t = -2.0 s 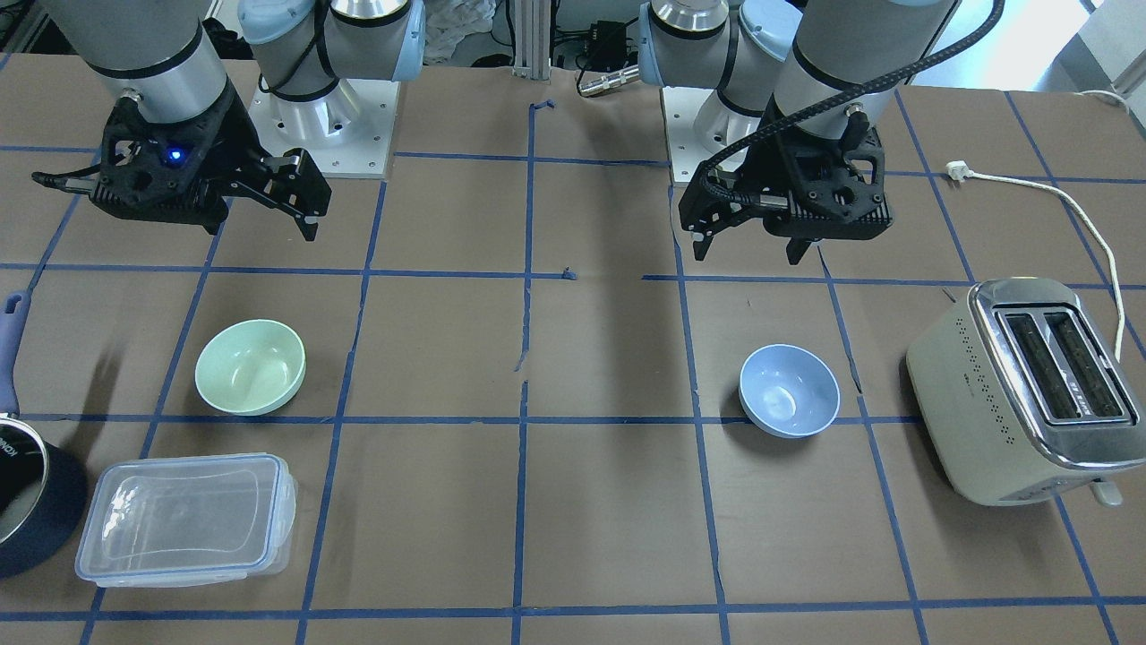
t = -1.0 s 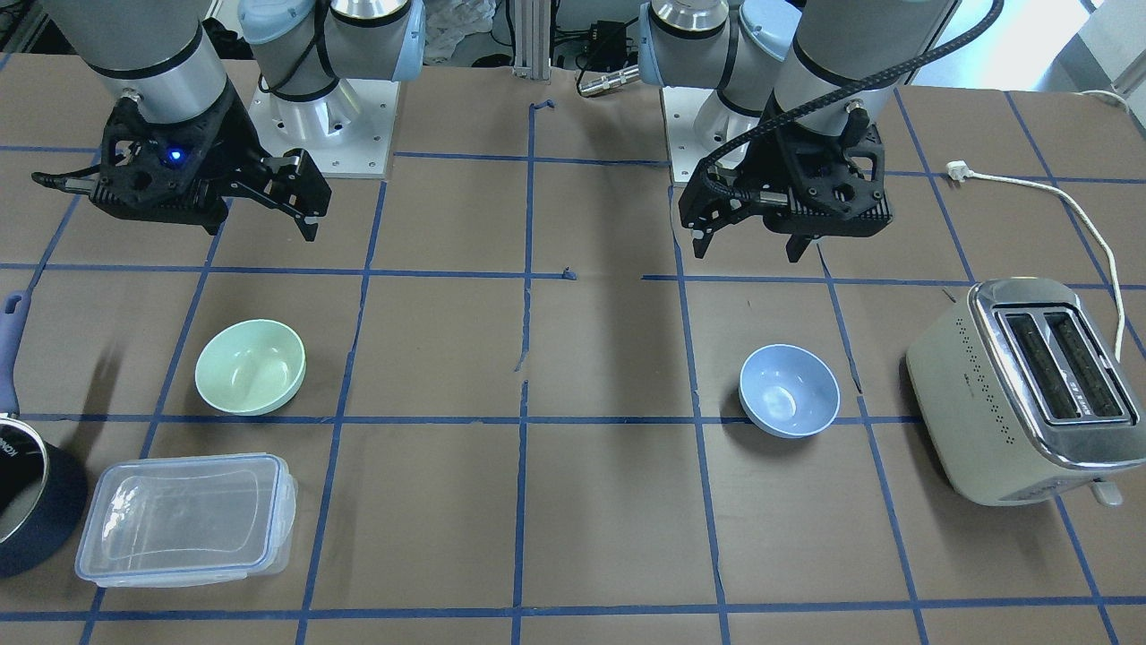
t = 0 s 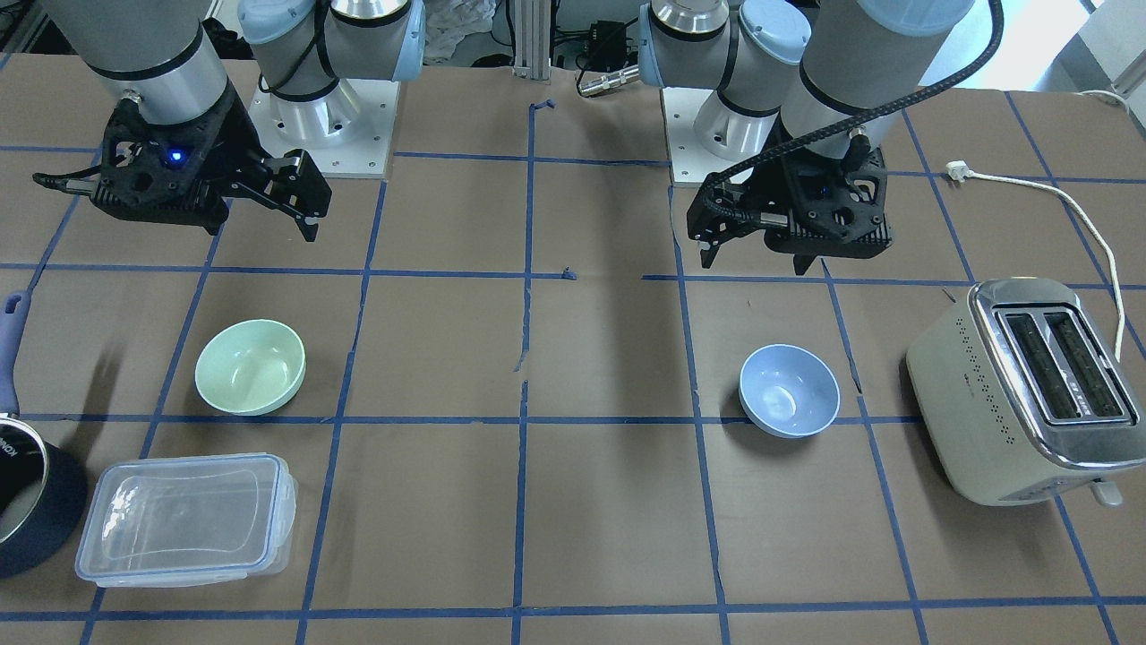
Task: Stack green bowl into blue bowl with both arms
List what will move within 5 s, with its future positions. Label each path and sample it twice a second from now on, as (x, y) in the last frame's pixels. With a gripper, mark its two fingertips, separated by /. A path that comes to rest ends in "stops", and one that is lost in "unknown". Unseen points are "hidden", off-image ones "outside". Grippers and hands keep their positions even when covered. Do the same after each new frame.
green bowl: (251, 366) (251, 366) (251, 366) (251, 366) (251, 366) (251, 366) (251, 366) (246, 369) (230, 382) (214, 395) (201, 397)
blue bowl: (790, 391) (790, 391) (790, 391) (792, 391) (795, 391) (767, 402) (690, 411) (584, 414) (554, 408) (524, 402) (519, 404)
robot's left gripper: (798, 264)/(712, 259) (794, 286)/(713, 283) (778, 370)/(708, 368) (774, 390)/(713, 384) (761, 388)/(740, 385) (741, 393)/(737, 392) (647, 395)/(643, 395) (532, 396)/(529, 395) (501, 388)/(497, 387) (491, 382)/(486, 379) (520, 393)/(476, 375)
robot's right gripper: (311, 235)/(223, 229) (311, 236)/(224, 230) (303, 240)/(216, 233) (265, 303)/(181, 290) (262, 354)/(186, 340) (289, 382)/(219, 370) (305, 392)/(239, 381) (311, 397)/(249, 387) (288, 397)/(274, 395) (271, 400)/(267, 399) (261, 401)/(257, 400)

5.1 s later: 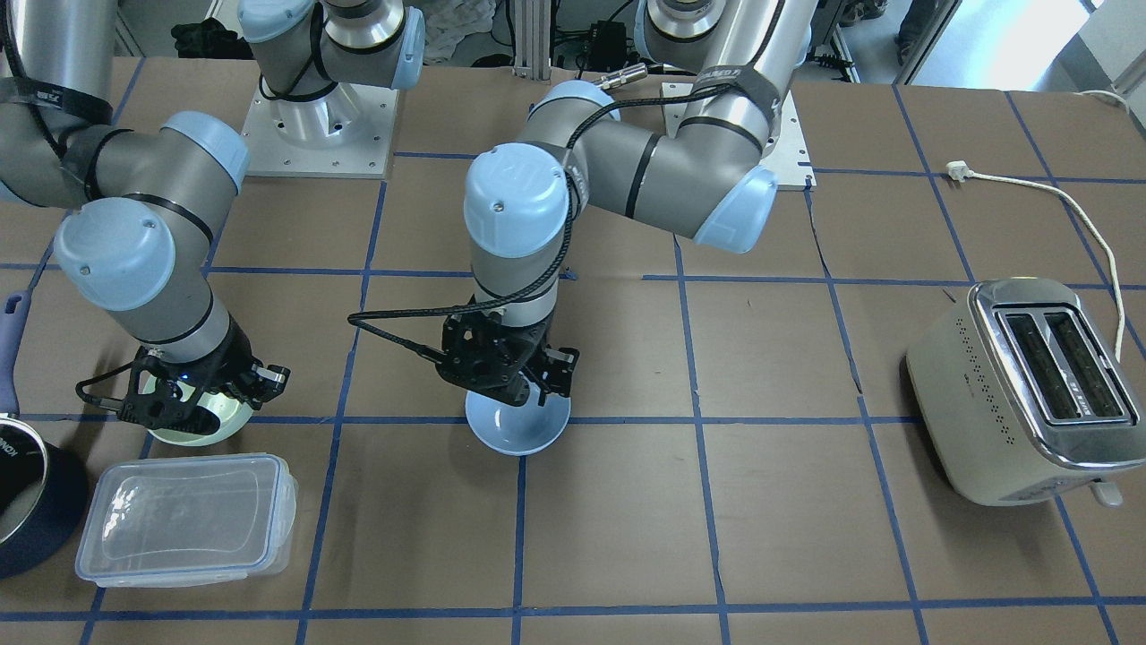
green bowl: (199, 398) (260, 397) (349, 394) (423, 392) (488, 392) (503, 397) (513, 401) stops
robot's left gripper: (540, 393)/(483, 373) (643, 343)/(562, 326) (715, 247)/(630, 236) (782, 248)/(692, 244) (786, 236)/(697, 233) (785, 239)/(696, 237) (785, 243)/(695, 239) (787, 245)/(697, 241) stops
robot's right gripper: (259, 401)/(255, 401) (297, 408)/(293, 407) (407, 397)/(403, 397) (506, 387)/(502, 386) (550, 394)/(546, 394) (556, 399)/(552, 399) (570, 402)/(541, 399) (567, 416)/(494, 406) (438, 401)/(355, 391) (332, 338)/(244, 336) (328, 270)/(242, 268)

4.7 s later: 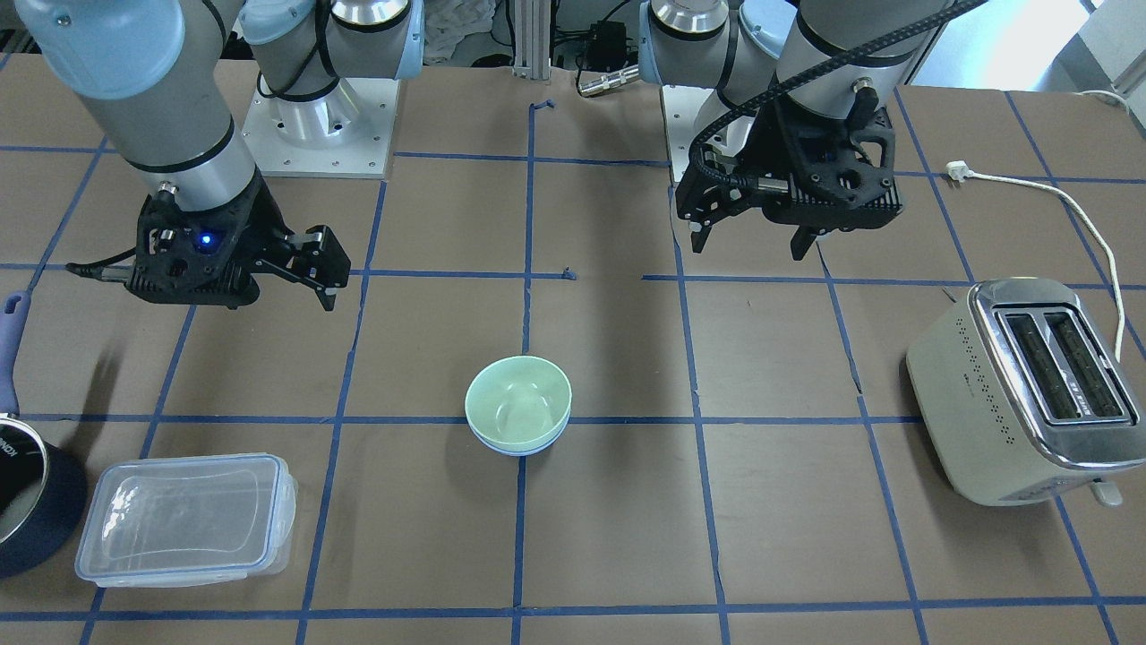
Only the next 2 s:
robot's right gripper: (329, 309)/(242, 307) (324, 253)/(236, 251) (322, 238)/(232, 237) stops

